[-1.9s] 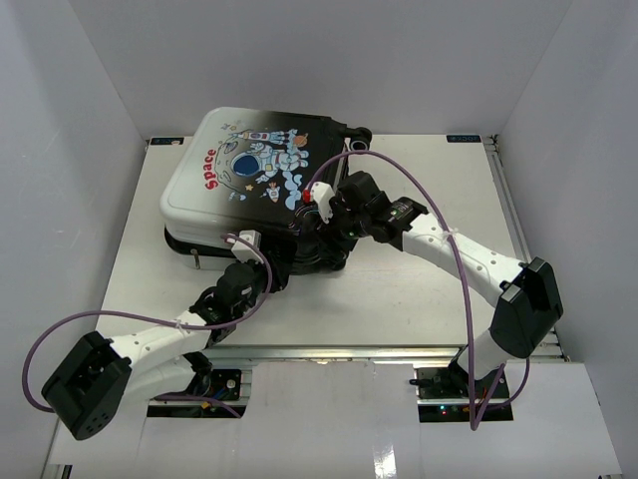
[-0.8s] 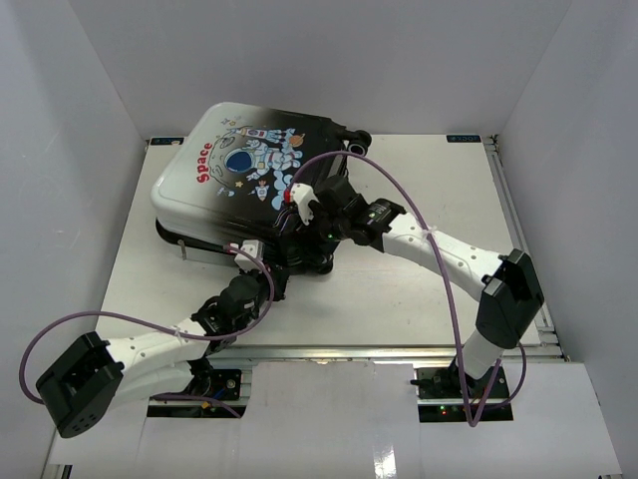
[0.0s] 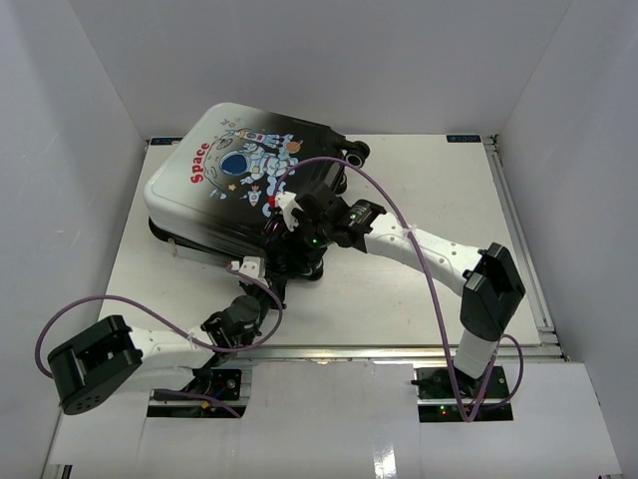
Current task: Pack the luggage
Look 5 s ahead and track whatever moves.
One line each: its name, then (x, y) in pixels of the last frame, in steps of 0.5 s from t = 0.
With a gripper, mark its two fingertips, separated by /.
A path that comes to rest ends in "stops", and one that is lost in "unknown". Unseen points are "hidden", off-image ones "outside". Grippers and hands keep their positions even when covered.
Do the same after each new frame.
space-print suitcase: (247, 188) (247, 188) (244, 191) (249, 187) (249, 187) (249, 187) (249, 187) (243, 187) (236, 189) (229, 190) (227, 190)
robot's left gripper: (288, 276)/(288, 276) (290, 275)/(290, 275) (280, 281)/(280, 281) (287, 284)/(287, 284) (289, 284)/(306, 287) (288, 267)/(307, 268) (300, 262)/(311, 263) (293, 266)/(293, 266) (256, 277)/(257, 277) (235, 279)/(236, 279) (235, 278)/(236, 278)
robot's right gripper: (285, 269)/(296, 256) (282, 268)/(293, 256) (279, 264)/(298, 245) (319, 208)/(346, 191) (326, 199)/(355, 185) (337, 208)/(366, 193) (346, 205)/(375, 191) (345, 206)/(373, 191) (345, 207)/(368, 196) (323, 167)/(343, 148) (324, 178)/(340, 158)

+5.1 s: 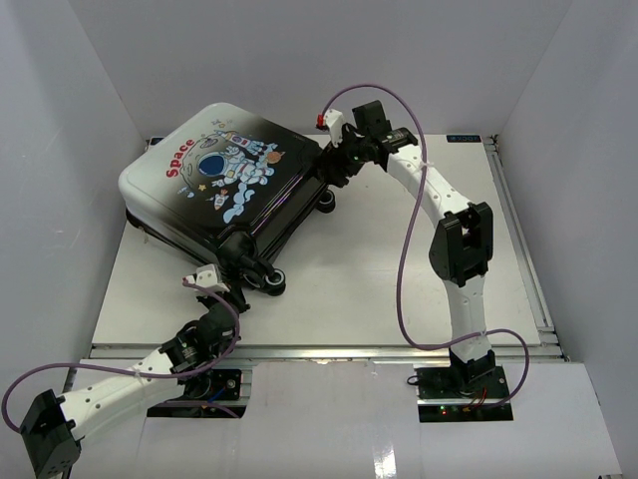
robot's left gripper: (235, 278)/(236, 278) (240, 276)/(241, 276) (254, 271)/(255, 271) (273, 274)/(274, 274) (289, 274)/(290, 274) (293, 270)/(294, 270) (300, 269)/(301, 269) (297, 265)/(298, 266) (299, 264)/(300, 264) (290, 261)/(291, 261) (271, 260)/(272, 260)
robot's right gripper: (325, 181)/(340, 162) (326, 176)/(335, 164) (327, 166)/(338, 152) (323, 149)/(334, 133) (311, 131)/(323, 113) (309, 137)/(323, 121) (308, 143)/(324, 128) (314, 182)/(338, 167) (337, 243)/(356, 227) (299, 268)/(309, 253) (274, 267)/(285, 256)

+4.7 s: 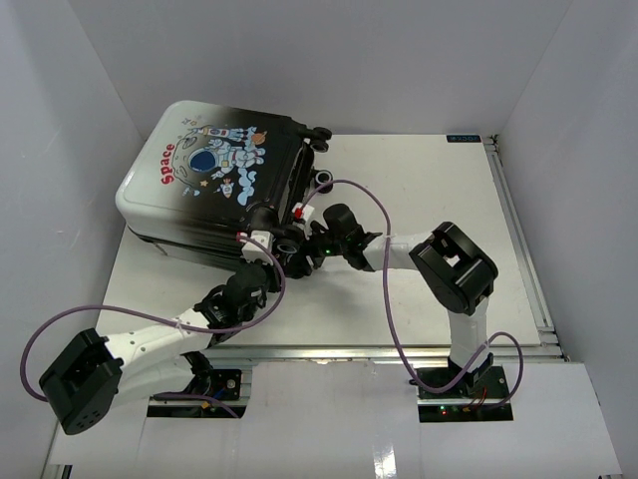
robot's left gripper: (279, 260)/(281, 260) (268, 260)/(269, 260) (263, 262)/(264, 262) (259, 262)/(260, 262) (256, 264)/(257, 264) (256, 264)/(257, 264) (256, 264)/(257, 264) (256, 264)/(257, 264) (261, 263)/(262, 263) (268, 261)/(269, 261) (269, 258)/(269, 258)
robot's right gripper: (285, 268)/(293, 255) (273, 265)/(286, 256) (308, 257)/(329, 241) (272, 215)/(286, 193) (261, 236)/(268, 222) (262, 229)/(273, 213) (261, 229)/(271, 210) (252, 241)/(259, 224) (246, 241)/(248, 236) (246, 241)/(249, 236) (250, 237)/(259, 227)

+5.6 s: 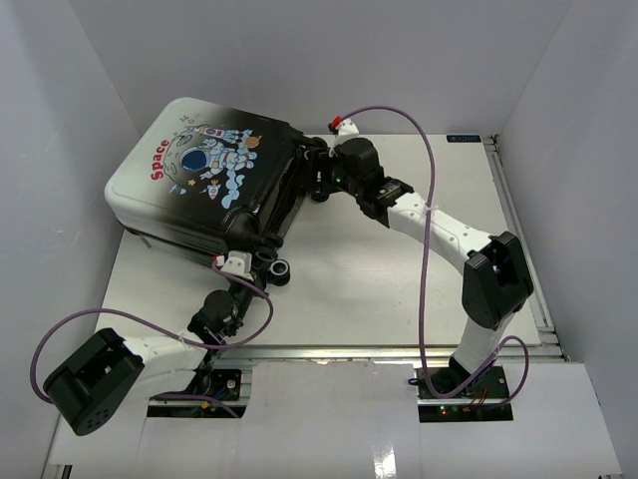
space-print suitcase: (210, 183) (210, 183) (210, 184) (216, 186) (230, 185) (230, 178) (226, 172) (223, 170) (230, 171) (244, 172) (256, 165)
robot's left gripper: (269, 258)/(269, 258) (268, 259)/(268, 259) (268, 259)/(268, 259) (277, 259)/(277, 259) (282, 260)/(282, 260) (276, 258)/(276, 258) (248, 248)/(248, 248) (247, 249)/(247, 249) (244, 251)/(244, 251) (233, 251)/(233, 251) (246, 242)/(246, 242)
robot's right gripper: (300, 176)/(320, 173) (303, 168)/(316, 169) (302, 174)/(311, 176) (310, 181)/(317, 184) (319, 205)/(324, 207) (314, 228)/(318, 229) (320, 159)/(347, 146) (311, 172)/(330, 154) (317, 175)/(328, 164) (332, 197)/(345, 185) (335, 192)/(350, 181)

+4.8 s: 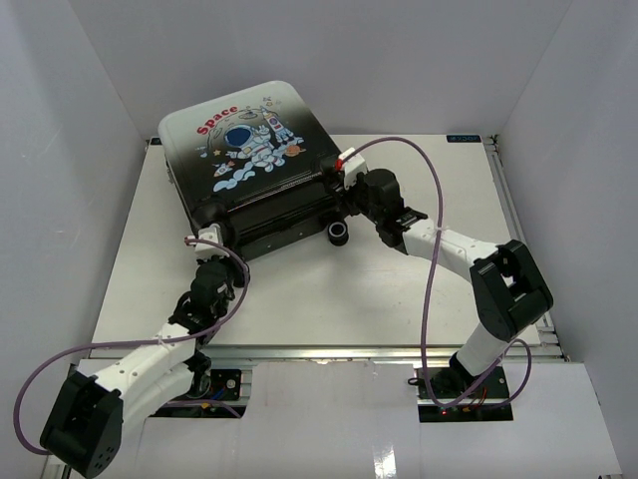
robot's left gripper: (239, 249)/(239, 249) (250, 240)/(250, 240) (256, 234)/(256, 234) (265, 228)/(265, 228) (267, 227)/(267, 227) (275, 229)/(275, 229) (314, 229)/(314, 229) (310, 232)/(310, 232) (318, 235)/(318, 235) (330, 237)/(330, 237) (329, 236)/(329, 236)
robot's right gripper: (333, 196)/(348, 185) (333, 189)/(349, 179) (330, 189)/(346, 180) (326, 191)/(342, 182) (328, 193)/(344, 185) (333, 197)/(350, 189) (325, 206)/(340, 197) (320, 210)/(336, 202) (320, 217)/(337, 209) (327, 219)/(343, 211) (325, 219)/(351, 206)

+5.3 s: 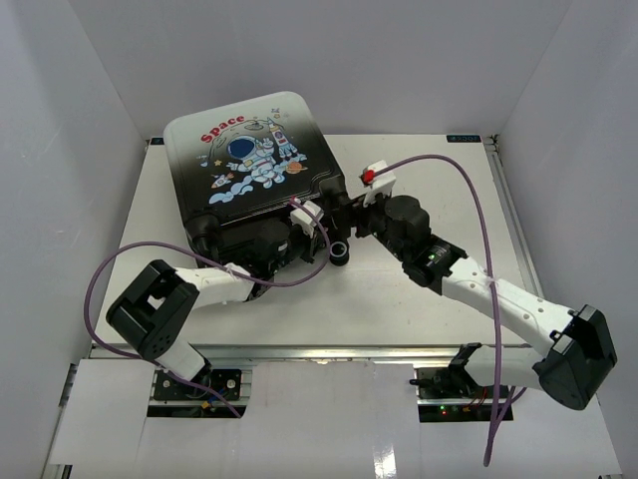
space-print suitcase: (253, 180) (253, 180) (246, 178) (236, 179) (227, 182) (225, 183) (225, 184) (224, 184) (223, 184) (228, 185) (235, 188)
robot's left gripper: (327, 236)/(327, 236) (317, 237)/(317, 237) (296, 238)/(296, 238) (279, 242)/(279, 242) (292, 250)/(292, 250) (299, 252)/(299, 252) (293, 250)/(293, 250) (287, 250)/(287, 250) (287, 250)/(287, 250) (286, 249)/(286, 249) (312, 264)/(312, 264)
robot's right gripper: (334, 210)/(359, 198) (365, 194)/(380, 194) (339, 233)/(346, 233) (309, 258)/(313, 257) (292, 265)/(296, 264) (289, 268)/(293, 267) (297, 267)/(312, 262) (326, 167)/(339, 167) (307, 167)/(318, 168) (311, 169)/(312, 169) (329, 179)/(330, 179)

